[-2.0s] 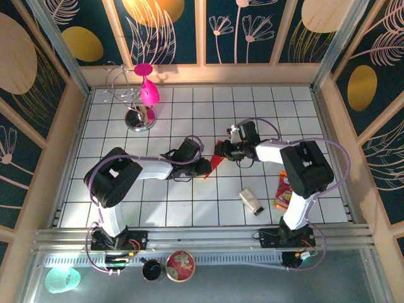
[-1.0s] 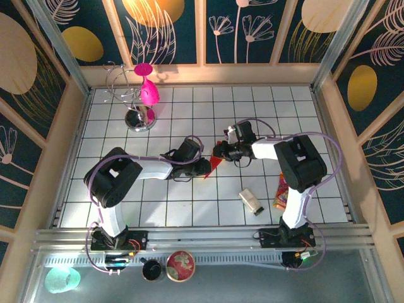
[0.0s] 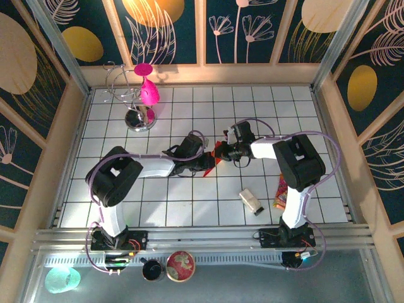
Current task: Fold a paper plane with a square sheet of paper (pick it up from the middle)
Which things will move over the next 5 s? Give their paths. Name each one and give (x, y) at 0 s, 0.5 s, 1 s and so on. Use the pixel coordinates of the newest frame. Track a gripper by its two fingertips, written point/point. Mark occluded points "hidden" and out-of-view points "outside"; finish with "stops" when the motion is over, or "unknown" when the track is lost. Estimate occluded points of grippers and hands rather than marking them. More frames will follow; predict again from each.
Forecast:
robot's left gripper: (214, 163)/(214, 163) (214, 163)/(214, 163) (213, 165)/(213, 165) (212, 167)/(212, 167) (210, 166)/(210, 166) (213, 167)/(213, 167) (211, 169)/(211, 169) (208, 172)/(208, 172) (197, 179)/(197, 179) (208, 165)/(208, 165) (207, 169)/(207, 169)

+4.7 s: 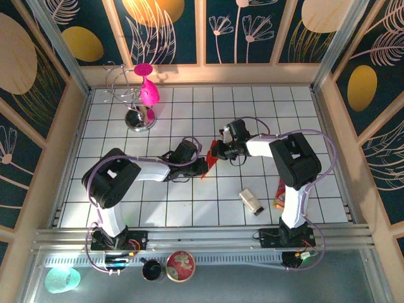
red paper plane: (212, 156) (212, 156) (213, 156) (216, 154) (225, 148) (218, 154) (214, 156) (212, 158) (211, 158) stops
robot's left gripper: (207, 168)/(207, 168) (207, 169)/(207, 169) (207, 169)/(207, 169) (207, 169)/(207, 169) (207, 169)/(207, 169) (207, 165)/(207, 165) (211, 170)/(211, 170) (210, 170)/(210, 170) (211, 167)/(214, 166) (182, 154)/(196, 150) (165, 164)/(183, 157)
robot's right gripper: (211, 155)/(211, 155) (214, 149)/(217, 150) (209, 155)/(212, 156) (216, 152)/(219, 153) (232, 140)/(236, 142) (225, 144)/(229, 145) (216, 151)/(219, 152) (225, 140)/(228, 142) (232, 132)/(237, 134) (218, 143)/(230, 145) (210, 150)/(223, 153)

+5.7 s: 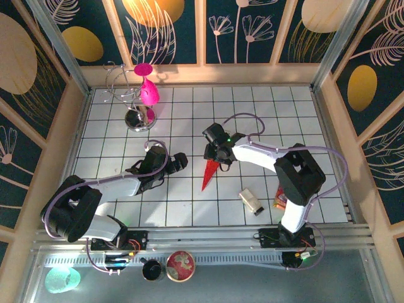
red paper plane: (211, 163) (211, 164) (211, 164) (207, 161) (191, 154) (196, 156) (200, 158) (202, 158) (201, 156) stops
robot's left gripper: (165, 165)/(183, 158) (166, 166)/(183, 159) (167, 163)/(185, 156) (158, 162)/(175, 153) (155, 164)/(169, 154) (174, 160)/(184, 155) (190, 158)/(194, 155) (194, 159)/(195, 159) (190, 153)/(190, 153) (187, 156)/(188, 156) (184, 151)/(188, 149)
robot's right gripper: (209, 155)/(221, 157) (210, 162)/(221, 164) (218, 163)/(221, 163) (211, 152)/(211, 152) (199, 150)/(199, 150) (207, 156)/(207, 156) (206, 155)/(206, 155) (209, 153)/(209, 153) (213, 149)/(213, 149) stops

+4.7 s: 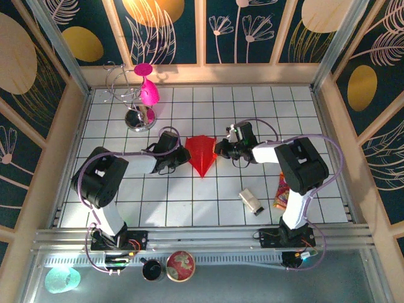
red paper plane: (201, 153) (203, 154) (203, 154) (203, 154) (204, 154) (204, 154) (204, 154) (203, 154) (205, 140) (204, 124) (205, 119)
robot's left gripper: (186, 157)/(188, 156) (190, 152)/(195, 150) (196, 159)/(202, 157) (198, 164)/(206, 160) (197, 165)/(208, 160) (199, 165)/(208, 161) (201, 163)/(206, 162) (202, 164)/(205, 163) (203, 153)/(203, 153) (204, 130)/(205, 129) (201, 128)/(203, 128)
robot's right gripper: (214, 150)/(214, 150) (213, 150)/(213, 150) (213, 150)/(213, 150) (213, 150)/(213, 150) (212, 150)/(212, 150) (212, 150)/(212, 150) (211, 149)/(211, 149) (210, 149)/(210, 149) (221, 136)/(230, 140) (245, 130)/(257, 135) (246, 132)/(257, 138)

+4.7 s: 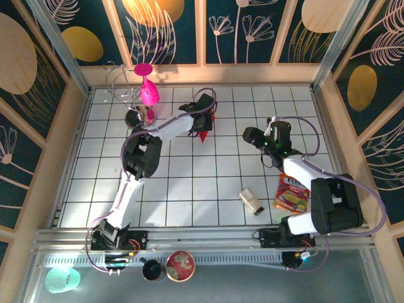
robot's left gripper: (202, 127)/(202, 127) (200, 128)/(205, 128) (198, 128)/(205, 128) (196, 127)/(205, 125) (177, 113)/(192, 107) (120, 145)/(140, 132) (98, 151)/(119, 139) (100, 147)/(122, 139) (104, 140)/(126, 135) (105, 140)/(127, 136) (113, 136)/(135, 136)
robot's right gripper: (246, 131)/(257, 137) (246, 132)/(257, 138) (245, 133)/(256, 139) (245, 134)/(256, 140) (255, 120)/(270, 126) (279, 116)/(300, 126) (295, 141)/(315, 153) (283, 135)/(304, 143) (276, 136)/(297, 140) stops

